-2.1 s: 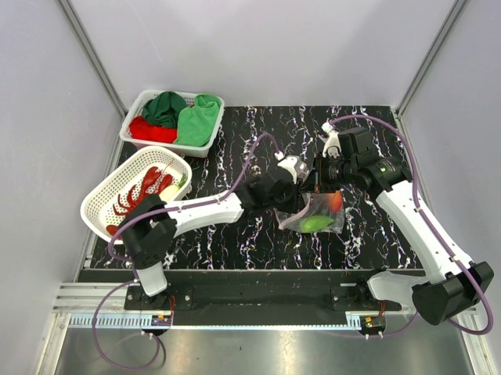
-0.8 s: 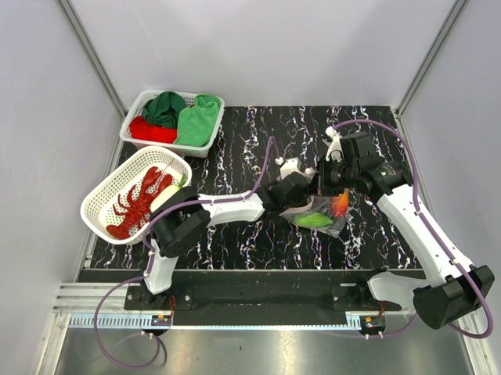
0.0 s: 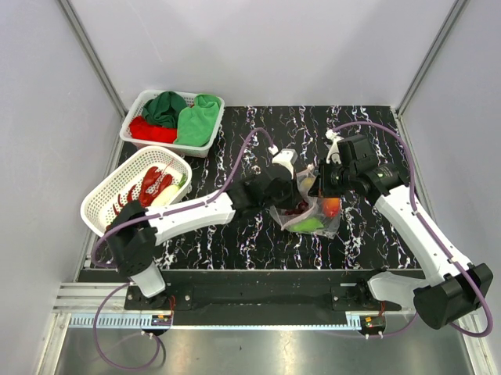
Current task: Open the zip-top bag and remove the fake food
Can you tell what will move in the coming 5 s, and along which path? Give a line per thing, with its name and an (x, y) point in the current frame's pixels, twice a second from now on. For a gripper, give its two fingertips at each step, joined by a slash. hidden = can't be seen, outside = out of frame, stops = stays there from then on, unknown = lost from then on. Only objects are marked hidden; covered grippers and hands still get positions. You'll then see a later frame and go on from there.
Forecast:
clear zip-top bag: (306, 205) (287, 205) (287, 205) (288, 205) (290, 203) (290, 203) (289, 203) (285, 203) (289, 206) (293, 210) (298, 216)
dark red grape bunch: (296, 206) (287, 198) (294, 196) (292, 174) (207, 151) (148, 181) (149, 185) (146, 185) stops
green toy gourd: (305, 225) (286, 230) (284, 229) (282, 228) (282, 228) (282, 228) (282, 228) (283, 226) (289, 227) (296, 229) (306, 229)
yellow-green toy fruit: (308, 185) hidden hidden (285, 195) (286, 194) (286, 194) (287, 194) (287, 192) hidden hidden hidden
red-orange toy mango: (331, 205) (305, 212) (302, 214) (298, 213) (298, 213) (298, 213) (299, 212) (302, 211) (306, 210) (311, 208) (315, 205)
left gripper: (301, 198)/(296, 204) (289, 186)/(285, 191) (303, 178)/(299, 183) (290, 157)/(287, 162) (206, 140)/(203, 147) (151, 165)/(147, 171) (176, 162)/(167, 174) (271, 177)/(266, 182) (287, 188)/(283, 195) (291, 199)/(286, 209) (295, 209)/(289, 220)
right gripper: (308, 192)/(309, 195) (308, 191)/(309, 194) (306, 188)/(308, 191) (308, 187)/(310, 190) (310, 187)/(312, 190) (310, 187)/(312, 190) (310, 187)/(311, 191) (302, 187)/(303, 190) (296, 187)/(298, 190) (291, 188)/(293, 191) (286, 193)/(288, 196)

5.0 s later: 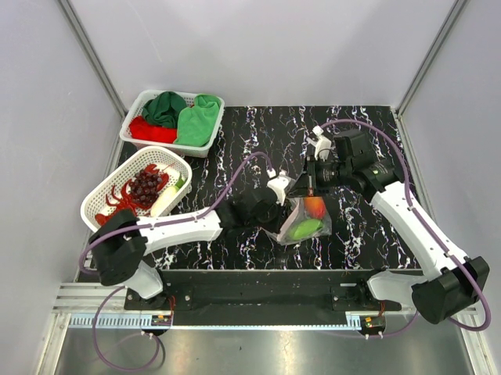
clear zip-top bag: (298, 216) (298, 216) (298, 218) (290, 222) (289, 227) (299, 233) (313, 236) (320, 239) (312, 229) (304, 218) (308, 211)
green toy gourd: (305, 229) (309, 229) (310, 228) (304, 235) (296, 244) (310, 245) (324, 249) (330, 252) hidden (300, 208) (299, 197)
yellow-green toy fruit: hidden (293, 195) (293, 195) (286, 200) hidden hidden hidden hidden (310, 202) (311, 196) (312, 187)
red-orange toy mango: (315, 205) (315, 205) hidden (314, 213) (308, 221) (317, 221) (331, 224) (336, 227) hidden hidden hidden
left gripper: (295, 208)/(289, 219) (291, 219)/(287, 229) (293, 221)/(290, 230) (283, 222)/(281, 231) (284, 227)/(280, 239) (296, 236)/(291, 250) (317, 239)/(313, 254) (325, 240)/(321, 258) (317, 225)/(312, 239) (306, 206)/(302, 220) (303, 193)/(299, 208)
right gripper: (286, 193)/(287, 196) (292, 196)/(295, 200) (288, 212)/(290, 215) (273, 216)/(275, 219) (270, 216)/(271, 219) (276, 223)/(277, 226) (279, 221)/(281, 224) (284, 222)/(286, 225) (293, 223)/(294, 226) (300, 218)/(302, 221) (297, 211)/(298, 214)

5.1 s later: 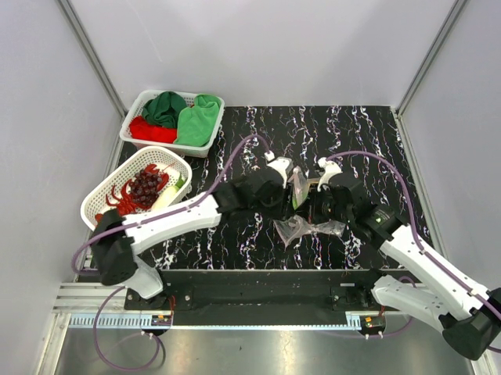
clear zip-top bag: (308, 209) (305, 206) (308, 207) (306, 210) (301, 213) (291, 217) (283, 220) stops
green toy gourd: (298, 195) (243, 188) hidden (174, 175) stops
yellow-green toy fruit: (312, 186) (312, 183) (315, 186) hidden hidden hidden hidden hidden (284, 208) (287, 203) (287, 202)
red-orange toy mango: hidden hidden hidden hidden (329, 212) (315, 218) (305, 224) (305, 223) (307, 221) stops
left gripper: (302, 191)/(298, 205) (239, 186)/(238, 200) (164, 168)/(159, 179) (174, 165)/(162, 180) (227, 183)/(221, 190) (275, 212)/(273, 218) (278, 210)/(275, 218) (275, 213)/(272, 223) (273, 214)/(270, 225) (274, 213)/(271, 226) (274, 209)/(272, 226)
right gripper: (296, 210)/(297, 213) (297, 206)/(298, 209) (297, 206)/(299, 209) (294, 209)/(296, 212) (286, 209)/(288, 212) (275, 208)/(276, 212) (266, 206)/(267, 209) (258, 207)/(260, 210) (267, 205)/(273, 211) (305, 198)/(314, 205) (305, 192)/(314, 199)

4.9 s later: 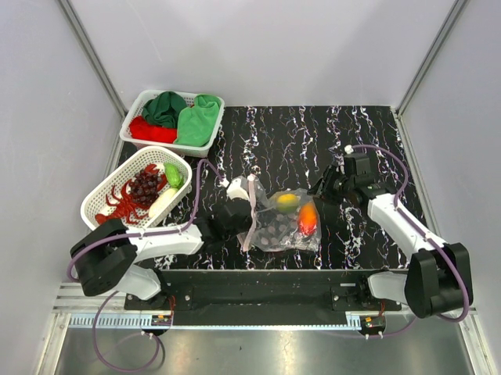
clear zip-top bag: (280, 219) (282, 217) (282, 214) (281, 214) (277, 213) (277, 219) (277, 224) (276, 227) (275, 230) (274, 230) (275, 223)
yellow-green toy fruit: (287, 202) (285, 203) (282, 205) (282, 207) (275, 207) (277, 214) (277, 219) (276, 222) (272, 219) (265, 208) (236, 184)
red-orange toy mango: (308, 219) (307, 220) (304, 224) (302, 226) (297, 231) (297, 239) (294, 245) (290, 247) (289, 244) stops
left gripper: (272, 210)/(271, 227) (279, 204)/(278, 220) (283, 199)/(283, 215) (284, 199)/(283, 215) (279, 200)/(276, 215) (280, 207)/(276, 222) (281, 212)/(275, 226) (281, 214)/(274, 229) (277, 212)/(271, 226) (269, 201)/(266, 216) (241, 178)/(237, 193)
right gripper: (308, 191)/(315, 198) (293, 194)/(303, 200) (295, 196)/(303, 203) (297, 199)/(304, 205) (301, 195)/(311, 202) (288, 180)/(296, 187) (265, 180)/(274, 185) (263, 189)/(269, 193) (266, 196)/(273, 199) (274, 203)/(276, 206) (281, 203)/(283, 206)

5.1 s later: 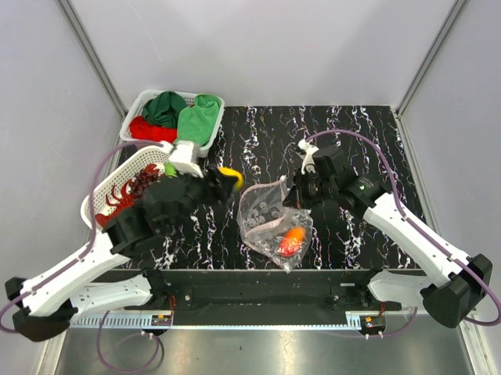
clear zip-top bag: (275, 222) (283, 206) (279, 207) (272, 209) (264, 212) (261, 215) (277, 213) (273, 217) (279, 221) (284, 224) (287, 226)
yellow-green toy fruit: (230, 179) hidden (160, 196) hidden hidden (129, 227) (129, 227) (129, 227) (129, 227) (129, 227) hidden
red-orange toy mango: (292, 241) (300, 227) (299, 225) (291, 223) (278, 228) (274, 230) (298, 222) (294, 228) (299, 231) (305, 235) (308, 237)
left gripper: (236, 173)/(231, 188) (175, 173)/(166, 186) (180, 182)/(168, 194) (222, 171)/(217, 176) (254, 190)/(251, 196) (268, 203)/(264, 210) (269, 210)/(265, 220) (274, 211)/(270, 223) (276, 215)/(272, 228) (283, 219)/(278, 234) (295, 221)/(289, 238)
right gripper: (283, 202)/(284, 205) (289, 181)/(290, 185) (279, 184)/(281, 187) (273, 186)/(275, 189) (270, 187)/(271, 190) (267, 187)/(268, 190) (261, 187)/(263, 190) (256, 193)/(259, 196) (278, 199)/(286, 205) (311, 215)/(321, 225) (307, 230)/(318, 240)

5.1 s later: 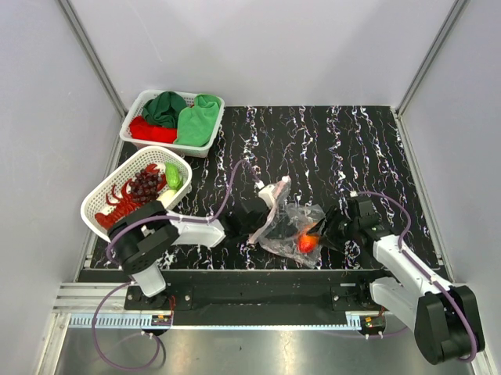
clear zip-top bag: (287, 227) (287, 222) (285, 220) (283, 219) (283, 217) (284, 214) (285, 212) (283, 207) (280, 205) (277, 207) (276, 208)
red-orange toy mango: (308, 237) (298, 232) (294, 230) (292, 227) (290, 222) (289, 219) (281, 210) (253, 194) (223, 188) hidden (157, 188)
left gripper: (297, 222)/(291, 238) (298, 219)/(293, 238) (295, 217)/(292, 235) (293, 215)/(290, 233) (292, 213)/(288, 230) (292, 210)/(286, 226) (284, 203)/(279, 218) (257, 191)/(252, 204) (201, 183)/(195, 196) (167, 179)/(156, 193) (166, 181)/(153, 197)
right gripper: (307, 232)/(318, 243) (308, 229)/(314, 235) (307, 229)/(310, 233) (305, 229)/(308, 232) (305, 229)/(307, 232) (306, 228)/(308, 231) (307, 224)/(310, 227) (309, 219)/(312, 222) (309, 215)/(311, 218) stops

